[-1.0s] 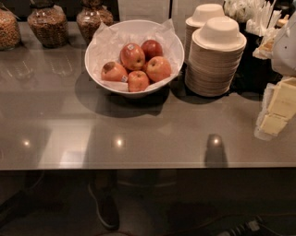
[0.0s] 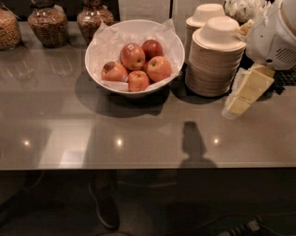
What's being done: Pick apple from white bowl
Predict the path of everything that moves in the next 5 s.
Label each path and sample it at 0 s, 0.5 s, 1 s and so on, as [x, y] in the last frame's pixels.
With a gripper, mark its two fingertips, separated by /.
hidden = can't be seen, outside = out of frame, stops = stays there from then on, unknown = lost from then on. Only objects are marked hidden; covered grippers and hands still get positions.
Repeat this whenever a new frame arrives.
robot gripper: [229, 115]/[238, 34] [202, 99]/[210, 23] [175, 83]/[181, 12] [167, 80]/[176, 13] [160, 78]/[171, 15] [154, 74]/[166, 19] [150, 71]/[161, 28] [152, 77]/[165, 34] [154, 82]/[167, 40] [154, 82]/[166, 46] [154, 81]/[162, 54]

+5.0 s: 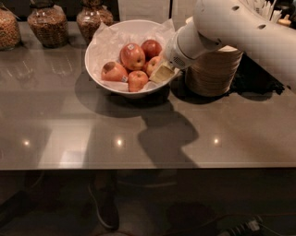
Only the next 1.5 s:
red-yellow apple: [158, 68] [157, 66] [156, 64] [155, 62]
robot gripper: [154, 81]/[162, 54] [153, 79]/[161, 52] [152, 77]/[160, 49] [152, 76]/[160, 48]

